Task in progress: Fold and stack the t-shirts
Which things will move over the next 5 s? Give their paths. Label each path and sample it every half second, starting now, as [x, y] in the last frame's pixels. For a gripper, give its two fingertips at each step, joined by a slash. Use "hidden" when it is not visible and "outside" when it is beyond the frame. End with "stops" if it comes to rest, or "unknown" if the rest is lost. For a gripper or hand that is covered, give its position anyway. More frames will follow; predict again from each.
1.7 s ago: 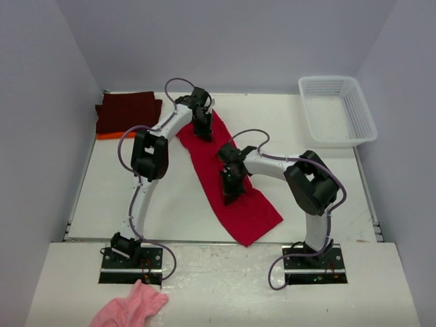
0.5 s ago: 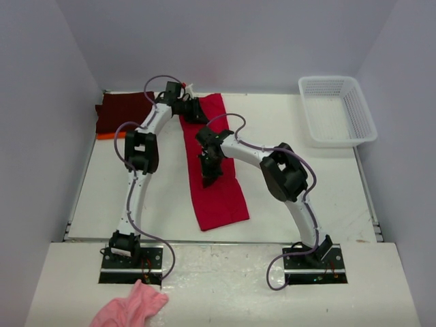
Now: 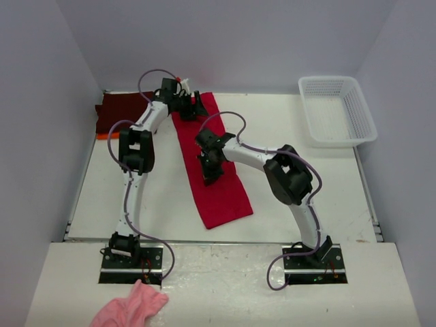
robot's left gripper: [198, 118]/[209, 115] [200, 94]/[214, 92] [205, 125]/[205, 125] [204, 136]/[204, 136] [210, 131]/[210, 131] [209, 131]/[209, 131] [192, 104]/[198, 104] [176, 170]/[187, 169] [173, 196]/[185, 194] [178, 210]/[190, 209] [182, 213]/[193, 212]
robot's right gripper: [206, 185]/[206, 185] [206, 168]/[216, 166] [242, 187]/[242, 187] [236, 189]/[236, 189] [231, 189]/[231, 189] [226, 191]/[226, 191] [225, 190]/[226, 190] [227, 190]/[237, 189] [234, 220]/[248, 218] [228, 218]/[242, 217] [229, 218]/[243, 217]

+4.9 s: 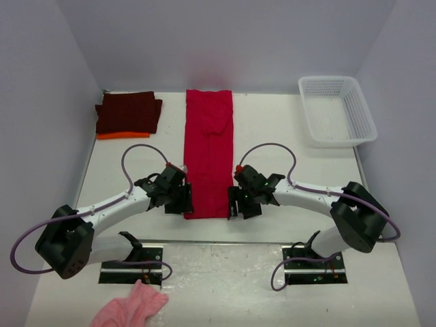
red t-shirt: [209, 156] [209, 156] [209, 156] [209, 156] [209, 156] [209, 156] [209, 156] [210, 158] [210, 162] [212, 166] [212, 161]
robot's left gripper: [182, 212]/[193, 211] [184, 215]/[190, 215] [187, 216]/[187, 216] [186, 216]/[186, 216] [186, 217]/[186, 217] [186, 217]/[186, 217] [186, 217]/[186, 217] [183, 216]/[183, 216] [184, 219]/[184, 219] [182, 218]/[182, 218] [184, 215]/[184, 215]
robot's right gripper: [229, 218]/[243, 217] [228, 218]/[243, 217] [229, 218]/[244, 217] [229, 216]/[243, 217] [228, 212]/[238, 213] [226, 211]/[234, 212] [230, 213]/[232, 213] [237, 215]/[237, 215] [239, 217]/[239, 217] [242, 220]/[242, 220] [245, 220]/[245, 220]

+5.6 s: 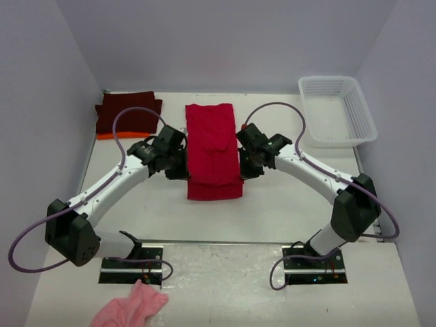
red t-shirt: [213, 153] [212, 150] [212, 150] [212, 150] [212, 150] [212, 150] [212, 150] [212, 150] [209, 157] [209, 173] [208, 182]
robot's left gripper: [189, 178]/[189, 178] [187, 161]/[187, 161] [188, 164]/[188, 164] [178, 147]/[191, 146] [202, 163]/[202, 163] [213, 169]/[213, 169] [202, 157]/[202, 157] [199, 155]/[199, 155] [198, 164]/[198, 164] [197, 181]/[197, 181] [193, 192]/[193, 192]
robot's right gripper: [242, 178]/[242, 178] [238, 160]/[238, 160] [234, 156]/[234, 156] [228, 139]/[243, 138] [238, 157]/[238, 157] [226, 165]/[226, 165] [227, 166]/[227, 166] [226, 173]/[226, 173] [225, 178]/[225, 178] [226, 197]/[226, 197] [222, 214]/[222, 214]

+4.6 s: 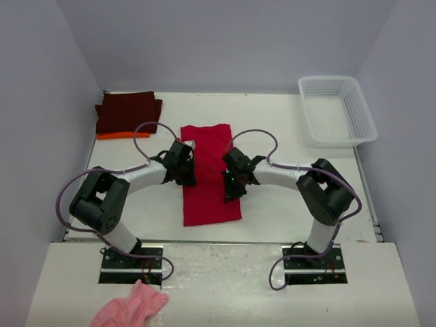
red t-shirt: [209, 176] [208, 184] stops
robot's left gripper: [196, 183]/[196, 183] [193, 192]/[193, 192] [182, 175]/[191, 175] [171, 188]/[187, 187] [171, 217]/[183, 215] [172, 224]/[184, 222] [172, 226]/[184, 224] [172, 227]/[185, 225] [176, 230]/[190, 229] [177, 235]/[189, 233] [187, 232]/[195, 231]
robot's right gripper: [225, 202]/[225, 202] [222, 214]/[222, 214] [225, 207]/[230, 206] [238, 219]/[257, 215] [238, 232]/[256, 230] [225, 225]/[240, 226] [230, 225]/[239, 226] [234, 228]/[235, 228] stops

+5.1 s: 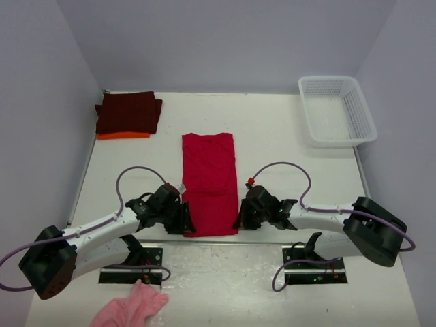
red t-shirt: [210, 186] [209, 186] [208, 187] [208, 187] [208, 187] [207, 186] [207, 185] [207, 184] [208, 177] [207, 166] [207, 160]
robot's left gripper: [187, 232]/[195, 231] [190, 232]/[190, 232] [186, 233]/[191, 233] [186, 234]/[192, 233] [187, 234]/[193, 233] [188, 234]/[194, 233] [191, 234]/[191, 234] [188, 222]/[188, 222] [185, 207]/[185, 207] [184, 175]/[184, 175] [186, 161]/[189, 161]
robot's right gripper: [233, 228]/[233, 228] [233, 228]/[233, 228] [233, 228]/[233, 228] [233, 228]/[233, 228] [233, 227]/[233, 227] [235, 223]/[235, 223] [235, 223]/[235, 223] [237, 223]/[237, 223] [233, 209]/[233, 209] [232, 176]/[232, 176] [225, 152]/[225, 152]

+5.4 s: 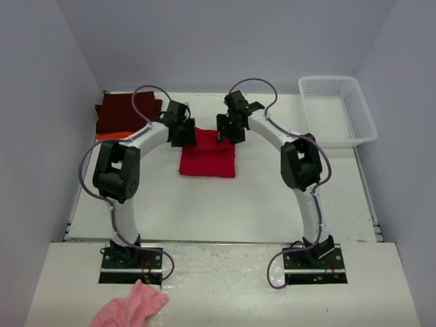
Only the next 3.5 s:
robot's left gripper: [185, 145]/[196, 144] [177, 117]/[191, 115] [204, 146]/[204, 146] [211, 152]/[211, 152] [214, 142]/[214, 142] [213, 125]/[213, 125] [203, 135]/[203, 135] [199, 141]/[199, 141]
robot's right gripper: [218, 144]/[230, 144] [220, 124]/[239, 123] [225, 153]/[225, 153] [218, 161]/[218, 161] [218, 164]/[218, 164] [218, 163]/[218, 163] [210, 138]/[210, 138] [224, 138]/[224, 138]

